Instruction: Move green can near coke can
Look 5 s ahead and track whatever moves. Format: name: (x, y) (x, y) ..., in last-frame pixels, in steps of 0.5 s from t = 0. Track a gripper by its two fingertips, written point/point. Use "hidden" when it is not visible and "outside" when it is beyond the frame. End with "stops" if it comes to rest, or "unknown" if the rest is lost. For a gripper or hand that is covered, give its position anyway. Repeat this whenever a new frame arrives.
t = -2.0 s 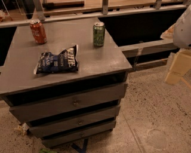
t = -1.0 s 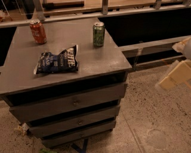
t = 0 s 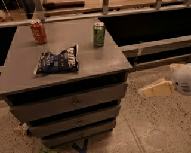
robot gripper: (140, 93)/(170, 66) (136, 78)/(169, 54) (135, 71)/(171, 48) (132, 67)/(168, 45) (125, 62)/(159, 42) (117, 57)/(150, 39) (110, 51)/(141, 35) (102, 48)/(130, 32) (99, 47)/(124, 31) (97, 47)/(121, 31) (96, 46)/(119, 32)

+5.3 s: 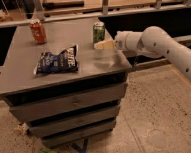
green soda can: (99, 34) (99, 34) (99, 34) (99, 34) (99, 33) (95, 32) (89, 26) (81, 20) (73, 19) (67, 20) (63, 24)
robot gripper: (95, 46)/(118, 32) (95, 45)/(117, 32) (93, 44)/(114, 30) (90, 43)/(108, 30) (91, 41)/(100, 32) (88, 38)/(96, 30) (82, 33)/(90, 25) (74, 27)/(81, 19) (66, 26)/(73, 17) (61, 28)/(67, 19) (57, 32)/(63, 23)

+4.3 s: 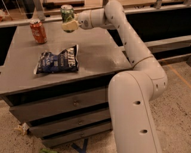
green soda can: (68, 19) (64, 23) (60, 27) (57, 26) (54, 27) (52, 29) (50, 32) stops
robot gripper: (62, 27)/(68, 18) (58, 31)/(64, 22) (55, 34)/(61, 25) (51, 33)/(57, 25) (48, 34)/(54, 26) (46, 37)/(52, 28) (44, 39)/(51, 30) (44, 40)/(51, 31) (44, 41)/(51, 31) (43, 43)/(54, 31) (43, 45)/(61, 30)

